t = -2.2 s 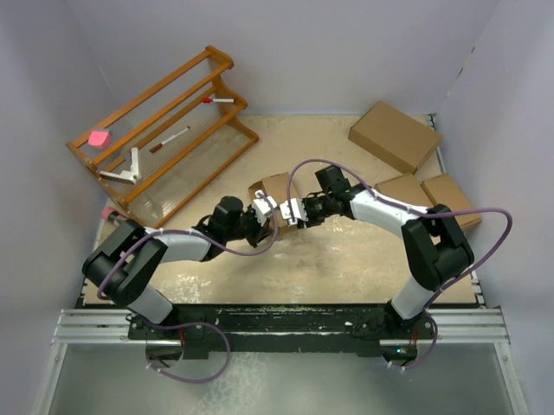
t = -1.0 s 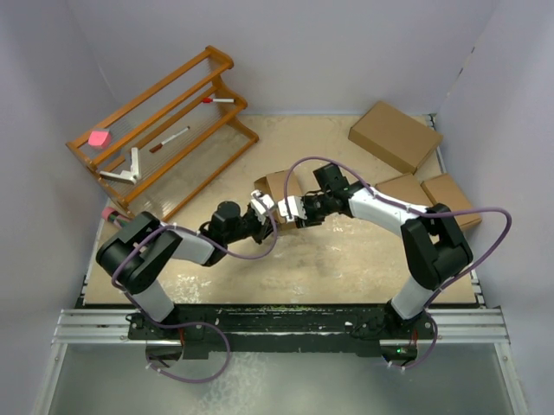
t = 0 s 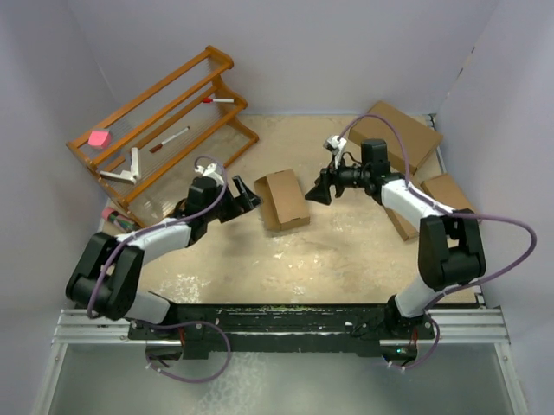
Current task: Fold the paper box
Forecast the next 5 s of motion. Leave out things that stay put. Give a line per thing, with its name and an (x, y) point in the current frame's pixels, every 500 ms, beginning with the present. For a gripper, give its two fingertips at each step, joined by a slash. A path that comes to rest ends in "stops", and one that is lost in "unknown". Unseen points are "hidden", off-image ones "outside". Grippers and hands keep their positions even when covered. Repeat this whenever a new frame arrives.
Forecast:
robot's left gripper: (242, 209)/(262, 200) (255, 197)/(273, 185) (258, 195)/(275, 183) (266, 189)/(271, 185) (261, 194)/(275, 185) (256, 211)/(272, 200) (268, 225)/(284, 216) (274, 224)/(284, 218) (273, 223)/(282, 219) stops
robot's right gripper: (305, 196)/(314, 183) (295, 181)/(305, 182) (292, 186)/(299, 188) (291, 187)/(297, 189) (290, 187)/(297, 189) (295, 189)/(304, 192) (297, 204)/(304, 206) stops

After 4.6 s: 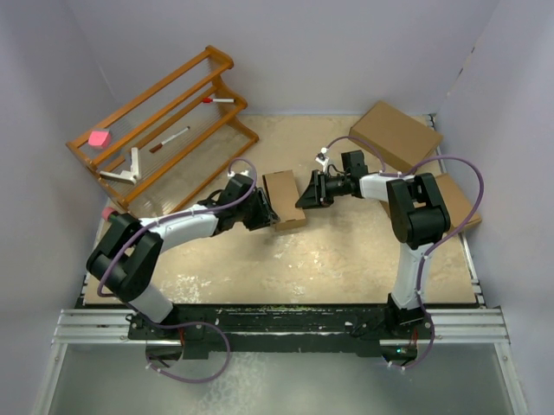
small brown cardboard box: (285, 200) (285, 200) (285, 200) (285, 200) (286, 200) (285, 200) (284, 199) (288, 197) (290, 196) (275, 183) (264, 197)
robot's left gripper: (270, 223)/(279, 219) (273, 223)/(279, 221) (274, 223)/(279, 220) (251, 193)/(268, 185) (265, 190)/(273, 187) (266, 188)/(274, 185) (249, 196)/(267, 192) (267, 209)/(281, 202) (279, 203)/(290, 197) (267, 191)/(279, 191) (256, 197)/(270, 206)
robot's right gripper: (296, 206)/(301, 207) (296, 206)/(301, 207) (295, 206)/(301, 207) (295, 202)/(302, 203) (294, 204)/(301, 206) (294, 203)/(301, 205) (297, 202)/(300, 203) (303, 201)/(304, 202) (305, 201)/(306, 202) (309, 198)/(316, 199) (331, 176)/(338, 173)

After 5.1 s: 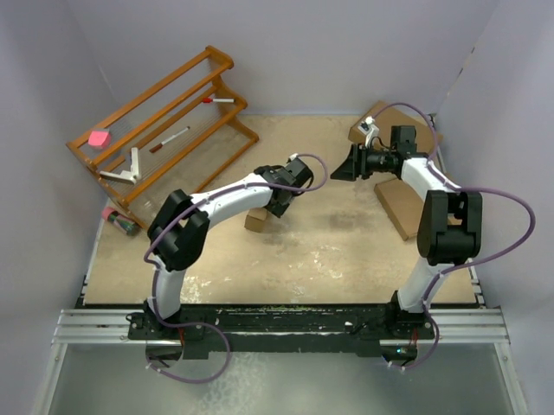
small brown cardboard box: (262, 199) (263, 201) (263, 201) (263, 201) (265, 201) (276, 203) (279, 205) (278, 205) (280, 205) stops
robot's left gripper: (254, 197)/(270, 209) (271, 192)/(295, 210) (227, 176)/(250, 177) (245, 199)/(248, 199) (252, 199)/(255, 198) (275, 203)/(278, 203) (262, 192)/(279, 194) (252, 213)/(268, 209) (271, 214)/(282, 212) (266, 207)/(279, 204) (268, 201)/(275, 199)
robot's right gripper: (330, 176)/(338, 174) (330, 177)/(338, 174) (326, 182)/(326, 182) (281, 185)/(281, 185) (272, 193)/(272, 193) (296, 198)/(296, 198) (307, 196)/(314, 192) (287, 211)/(296, 209) (288, 207)/(296, 206) (298, 196)/(306, 195) (296, 193)/(304, 193)

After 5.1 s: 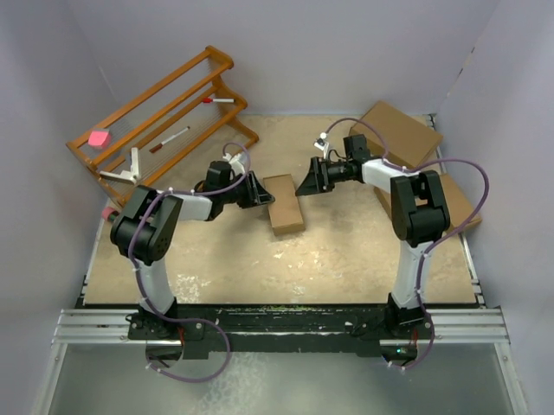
small brown cardboard box: (283, 205) (282, 206) (281, 206) (280, 205) (282, 205) (304, 192) (330, 166) (353, 134) (375, 108) (388, 109) (387, 119)
robot's left gripper: (267, 201)/(273, 199) (265, 201)/(270, 200) (263, 202)/(266, 201) (262, 203)/(266, 202) (260, 203)/(267, 201) (245, 186)/(255, 186) (236, 203)/(247, 203) (233, 202)/(244, 201) stops
robot's right gripper: (296, 194)/(304, 193) (293, 196)/(302, 198) (290, 197)/(299, 200) (281, 205)/(290, 208) (283, 205)/(289, 208) (307, 192)/(313, 193) (337, 175)/(342, 179) (357, 124)/(362, 130) (377, 104)/(380, 114) (390, 109)/(392, 120) (388, 108)/(393, 130)

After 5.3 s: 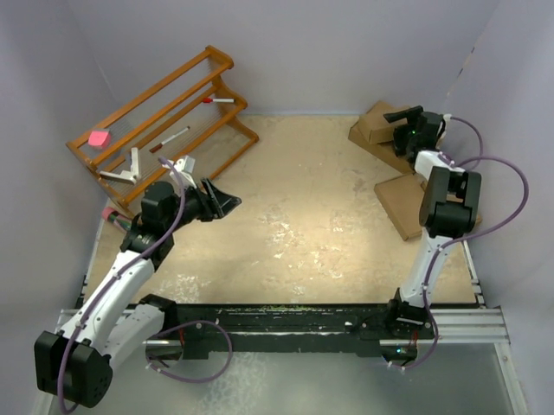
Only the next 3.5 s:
robot's left gripper: (228, 201)/(240, 200) (226, 198)/(240, 198) (225, 179)/(245, 178) (197, 137)/(224, 139) (178, 117)/(209, 123) (181, 123)/(211, 128) (183, 126)/(213, 132) (185, 129)/(215, 134)
robot's right gripper: (387, 116)/(392, 139) (387, 129)/(396, 152) (368, 154)/(386, 153) (411, 117)/(452, 100) (415, 106)/(459, 89) (413, 110)/(456, 95) stops

